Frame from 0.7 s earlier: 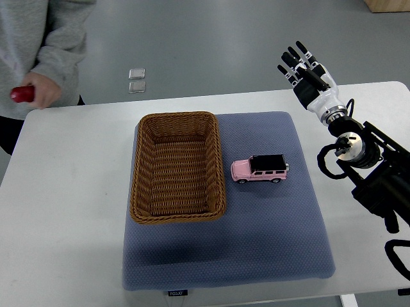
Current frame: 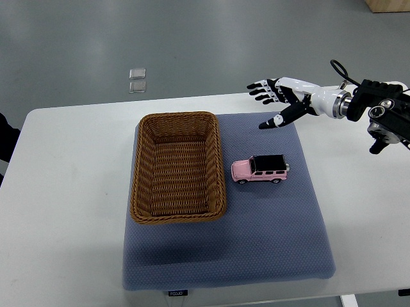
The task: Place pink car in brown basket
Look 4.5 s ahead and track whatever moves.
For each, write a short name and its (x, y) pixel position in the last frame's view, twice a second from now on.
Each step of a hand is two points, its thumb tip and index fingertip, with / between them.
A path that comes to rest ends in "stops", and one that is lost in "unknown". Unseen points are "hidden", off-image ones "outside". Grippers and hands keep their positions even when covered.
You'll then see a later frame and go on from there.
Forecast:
pink toy car: (259, 169) (259, 169) (259, 169) (261, 173) (256, 143) (240, 123) (174, 151) (179, 167) stops
right hand (black and white robot hand): (260, 127)/(249, 87) (266, 156)/(248, 120) (271, 186)/(247, 153) (268, 185)/(252, 161) (264, 155)/(251, 128) (249, 135)/(238, 107) (183, 162)/(167, 138) (189, 148)/(171, 115) (233, 93)/(227, 55) (297, 70)/(295, 41)

